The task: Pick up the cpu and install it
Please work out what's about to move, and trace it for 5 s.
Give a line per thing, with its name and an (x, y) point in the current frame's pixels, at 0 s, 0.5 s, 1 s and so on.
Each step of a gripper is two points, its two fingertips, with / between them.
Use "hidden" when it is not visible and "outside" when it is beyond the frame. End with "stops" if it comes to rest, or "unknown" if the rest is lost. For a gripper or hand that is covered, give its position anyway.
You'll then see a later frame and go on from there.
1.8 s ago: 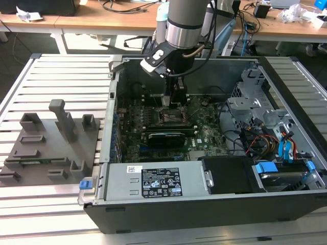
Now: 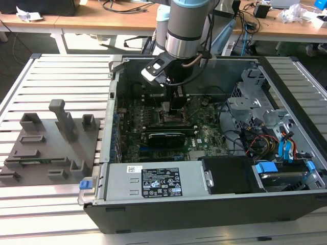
gripper: (171, 118)/(168, 108) (172, 121)/(170, 111) (171, 123)/(170, 113) (171, 125)/(169, 114) (172, 125)/(170, 114) (172, 125)/(170, 115) (172, 125)/(170, 115) (172, 126)/(170, 114) (172, 124)/(170, 111) (172, 122)/(170, 113) (171, 118)/(170, 117)

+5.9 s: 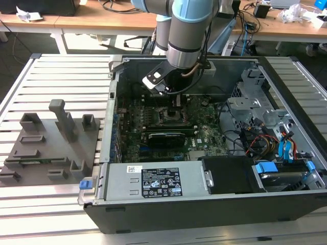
gripper: (170, 119)/(170, 119) (174, 115)/(174, 115) (175, 111)/(175, 111) (175, 108)/(175, 108) (176, 105)/(176, 105) (176, 102)/(176, 102) (177, 98)/(177, 98) (177, 95)/(177, 95) (178, 92)/(178, 92) (178, 89)/(178, 89) (179, 84)/(179, 84)

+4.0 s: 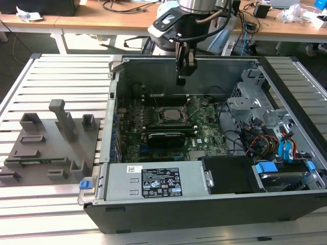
gripper: (178, 92)/(178, 92) (178, 89)/(178, 89) (179, 84)/(179, 84) (179, 82)/(179, 82) (179, 82)/(179, 82) (179, 82)/(179, 82) (180, 82)/(179, 81) (179, 78)/(179, 78) (183, 78)/(183, 78) (188, 78)/(188, 78) (192, 78)/(192, 78)

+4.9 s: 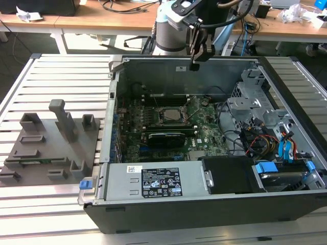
gripper: (191, 78)/(191, 78) (194, 78)/(194, 78) (198, 78)/(198, 77) (200, 78)/(200, 77) (203, 78)/(203, 77) (205, 78)/(205, 78) (206, 79)/(206, 79) (207, 80)/(207, 80) (207, 81)/(207, 81) (208, 83)/(208, 82) (208, 85)/(208, 85)

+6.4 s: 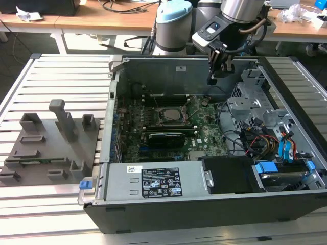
gripper: (208, 90)/(208, 90) (208, 92)/(208, 91) (208, 93)/(208, 93) (209, 94)/(209, 94) (209, 95)/(209, 95) (209, 97)/(209, 97) (208, 99)/(208, 98) (208, 101)/(207, 101) (205, 104)/(205, 104) (202, 105)/(202, 105) (201, 106)/(201, 106)

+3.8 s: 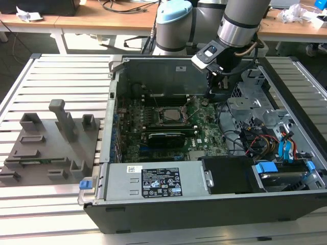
gripper: (206, 103)/(206, 102) (203, 105)/(203, 105) (201, 106)/(201, 106) (200, 107)/(200, 106) (198, 107)/(198, 107) (196, 107)/(196, 107) stops

